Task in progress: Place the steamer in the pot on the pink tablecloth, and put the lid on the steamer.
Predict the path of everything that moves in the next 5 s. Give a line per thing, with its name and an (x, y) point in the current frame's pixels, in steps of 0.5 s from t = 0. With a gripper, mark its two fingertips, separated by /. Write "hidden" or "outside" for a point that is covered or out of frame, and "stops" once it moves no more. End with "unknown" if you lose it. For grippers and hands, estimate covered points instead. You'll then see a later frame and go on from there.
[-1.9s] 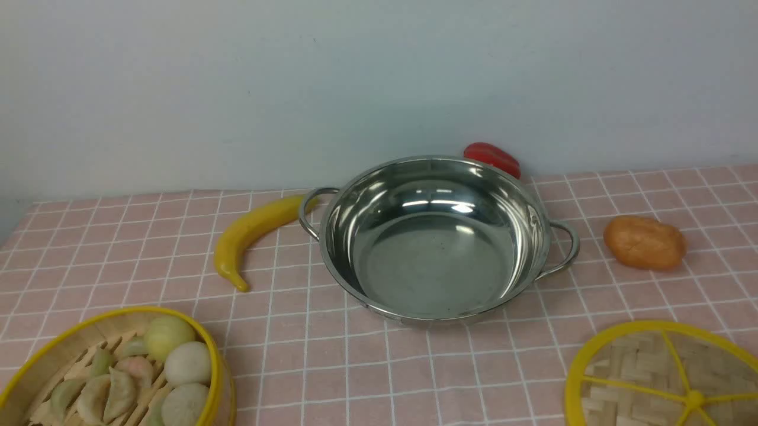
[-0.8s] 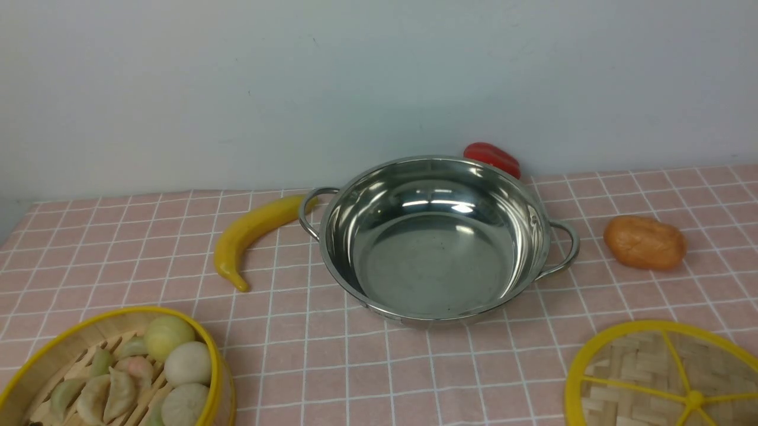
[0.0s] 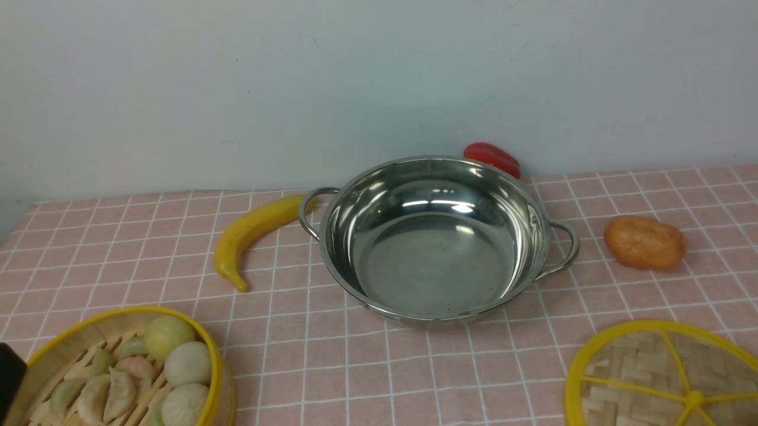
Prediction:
bamboo steamer basket with yellow rim: (114, 391) (114, 391) (114, 391) (114, 391) (111, 386) (124, 303) (315, 181) (407, 200) (423, 224) (430, 233) (427, 237)
robot's left gripper: outside outside outside outside outside (145, 383)/(148, 388) (315, 238)/(316, 244) (413, 263)/(413, 268) (424, 284)/(424, 289) (429, 290)/(429, 296) (416, 251)/(421, 291)

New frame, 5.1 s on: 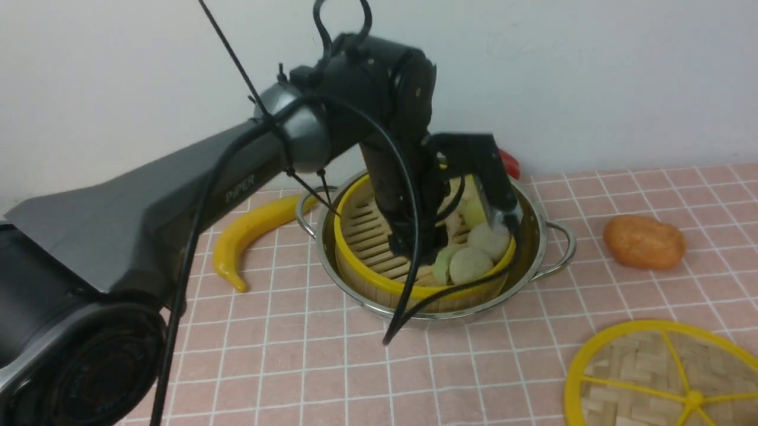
robot's left gripper: (417, 222)/(425, 264) (346, 45)/(347, 47) outside outside outside (131, 29)/(141, 32) (13, 359)/(28, 360) outside outside stops

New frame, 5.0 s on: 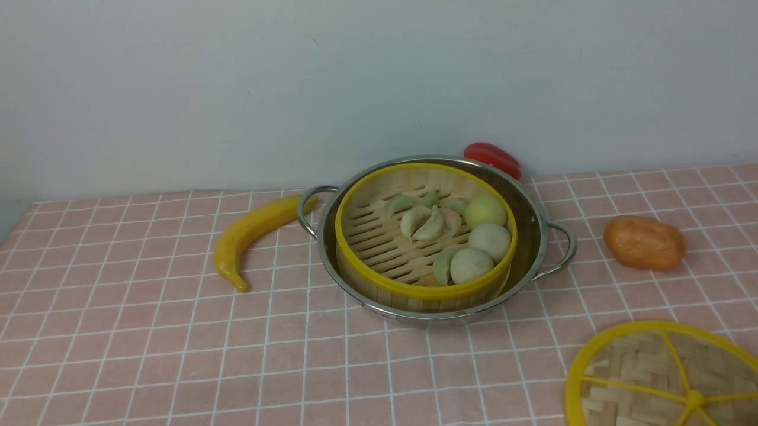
woven steamer lid with yellow spokes: (683, 401) (683, 401) (683, 401) (683, 401) (683, 401) (683, 401) (683, 401) (683, 401) (684, 397) (686, 378) (688, 332)
robot's right gripper: outside outside outside outside (752, 183)/outside (657, 234)/(675, 219) (692, 374)/(718, 368) (694, 397)/(720, 391) (696, 406)/(722, 399) (696, 417)/(711, 413) (723, 338)/(741, 334)

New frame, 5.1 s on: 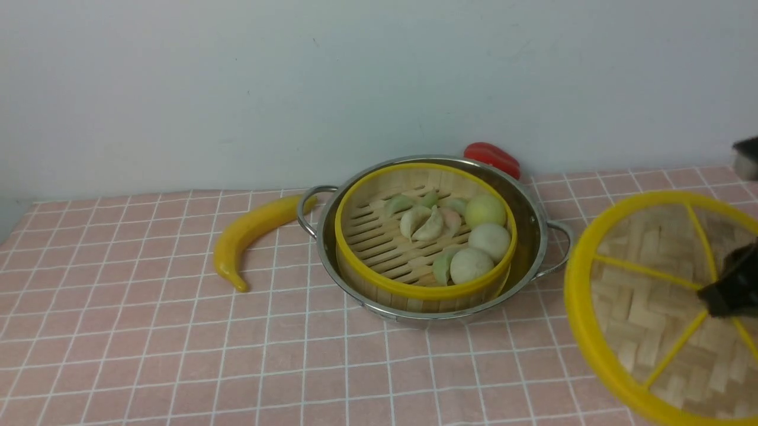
woven steamer lid with yellow spokes: (688, 311) (489, 203) (431, 204) (435, 204) (430, 218) (429, 218) (428, 213) (425, 207) (425, 207) (426, 209) (427, 214)
robot's right gripper: (723, 309)/(741, 304) (519, 190)/(529, 182) (453, 191)/(461, 183) (450, 187)/(459, 179) (439, 200)/(446, 192) (431, 203)/(438, 194) (433, 201)/(440, 192) (431, 194)/(438, 184) (426, 192)/(433, 183) (434, 180)/(441, 170) (429, 195)/(436, 186)

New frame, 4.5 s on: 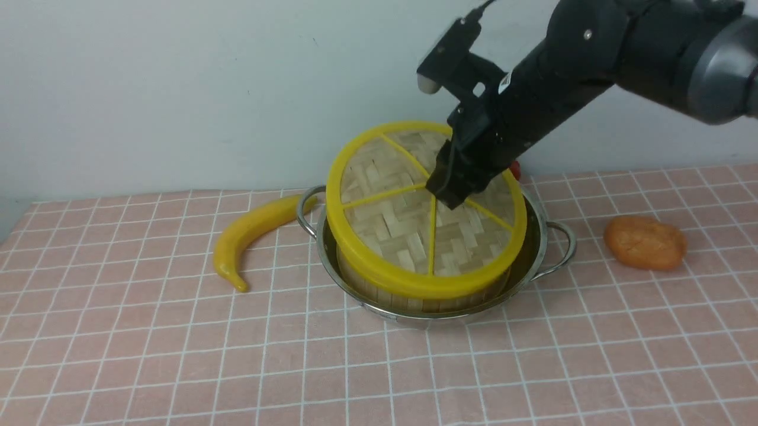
woven steamer lid with yellow spokes: (426, 209) (427, 214) (429, 219) (428, 218) (427, 218) (427, 222) stops
robot's right gripper: (434, 183)/(442, 174) (429, 197)/(436, 188) (431, 201)/(438, 192) (431, 201)/(438, 191) (431, 196)/(437, 186) (429, 204)/(435, 194) (428, 202)/(442, 180) (440, 136)/(458, 119) (447, 77)/(447, 77) (536, 165)/(541, 162) outside

